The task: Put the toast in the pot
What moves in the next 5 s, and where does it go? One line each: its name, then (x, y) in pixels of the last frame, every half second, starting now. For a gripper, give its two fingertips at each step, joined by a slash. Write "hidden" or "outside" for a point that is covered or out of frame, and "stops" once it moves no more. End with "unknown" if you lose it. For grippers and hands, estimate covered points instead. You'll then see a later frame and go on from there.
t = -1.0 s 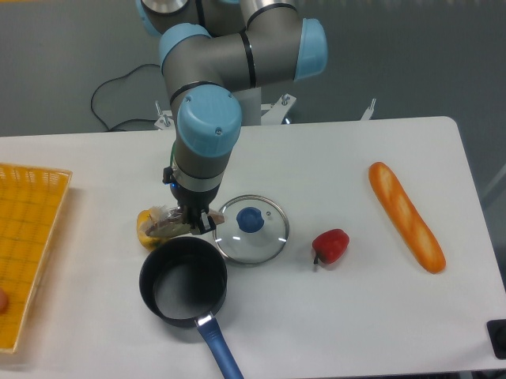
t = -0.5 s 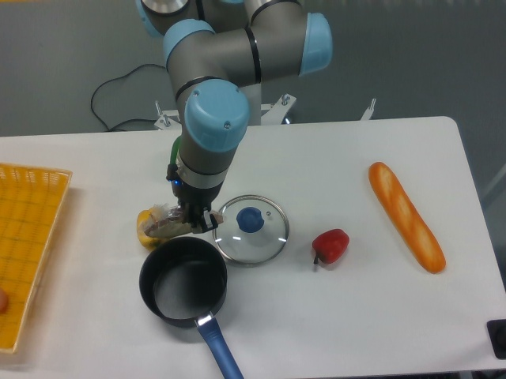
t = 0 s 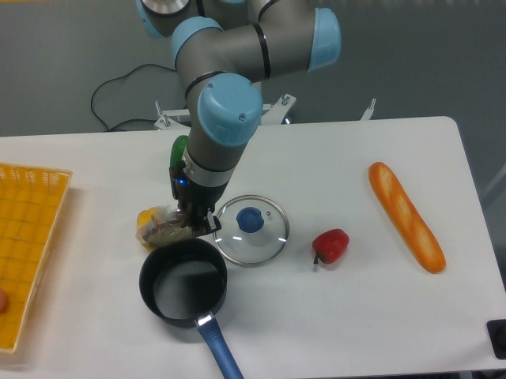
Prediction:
plastic-wrapped toast slice: (166, 228) (164, 235) (159, 244) (151, 255) (158, 261) (165, 266) (166, 271) (167, 277) (173, 282) (178, 291) (186, 292)
gripper: (187, 229)/(182, 220) (186, 234)/(181, 224) (182, 245)/(176, 236) (168, 259)/(162, 249) (178, 268)/(173, 259) (186, 272)/(180, 260) (185, 272)/(179, 261) (186, 275)/(178, 260) (188, 279)/(176, 257) (196, 285)/(181, 260) (200, 276)/(177, 235)

